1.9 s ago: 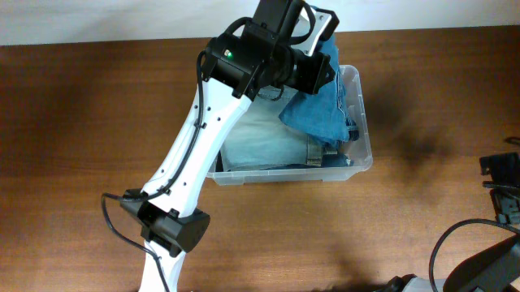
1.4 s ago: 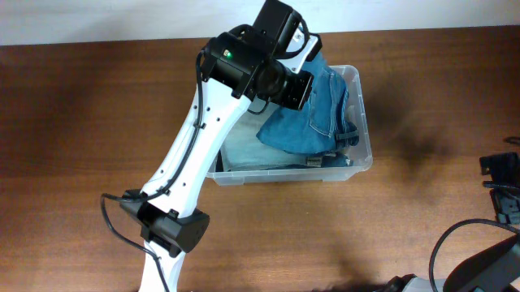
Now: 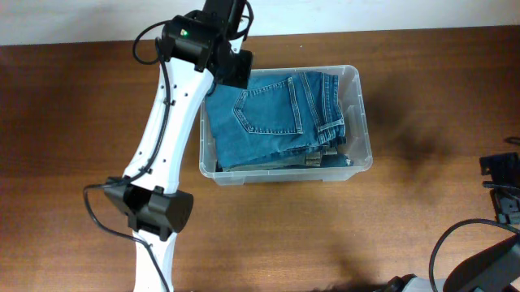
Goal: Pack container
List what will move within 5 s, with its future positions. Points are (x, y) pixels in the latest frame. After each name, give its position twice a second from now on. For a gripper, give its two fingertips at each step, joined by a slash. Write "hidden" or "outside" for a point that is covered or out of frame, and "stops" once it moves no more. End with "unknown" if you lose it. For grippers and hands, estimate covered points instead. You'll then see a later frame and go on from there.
robot's left gripper: (223, 71)/(244, 75) (235, 102)/(235, 102) (238, 106)/(238, 107) (241, 96)/(241, 96) (245, 118)/(245, 118) (245, 129)/(245, 129) (267, 95)/(268, 96) (290, 128)/(291, 128) (303, 119)/(304, 119) (308, 95)/(309, 95) (309, 102)/(309, 102)

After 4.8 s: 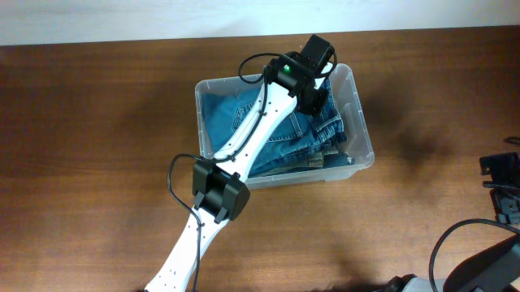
robot's left gripper: (309, 101)/(309, 101) (300, 108)/(301, 109) (299, 127)/(300, 127) (297, 151)/(298, 151) (281, 130)/(312, 144) (225, 96)/(269, 111) (177, 141)/(229, 153) (157, 170)/(210, 175) (164, 176)/(215, 187) (164, 156)/(212, 168) (138, 163)/(187, 169)

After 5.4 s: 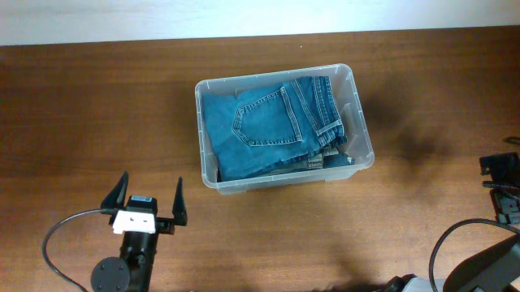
robot's left gripper: (128, 173)/(178, 178) (123, 175)/(175, 179) (128, 178)/(177, 182) (136, 182)/(182, 189) stops
robot's right gripper: (494, 175)/(507, 216) (494, 175)/(507, 216) (494, 175)/(507, 216) (494, 175)/(507, 216) (494, 175)/(507, 216) (494, 175)/(507, 216) (499, 170)/(512, 215) (443, 179)/(471, 219) (407, 168)/(440, 191) (383, 168)/(422, 176) (373, 168)/(413, 170)

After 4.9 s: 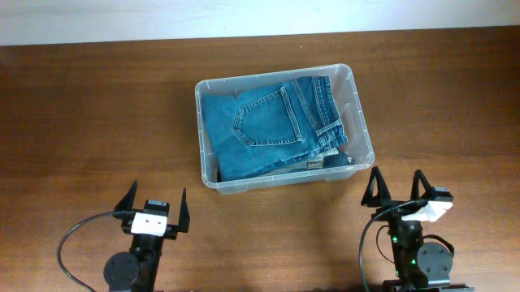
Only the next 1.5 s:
robot's right gripper: (376, 167)/(415, 171) (368, 175)/(408, 176) stops

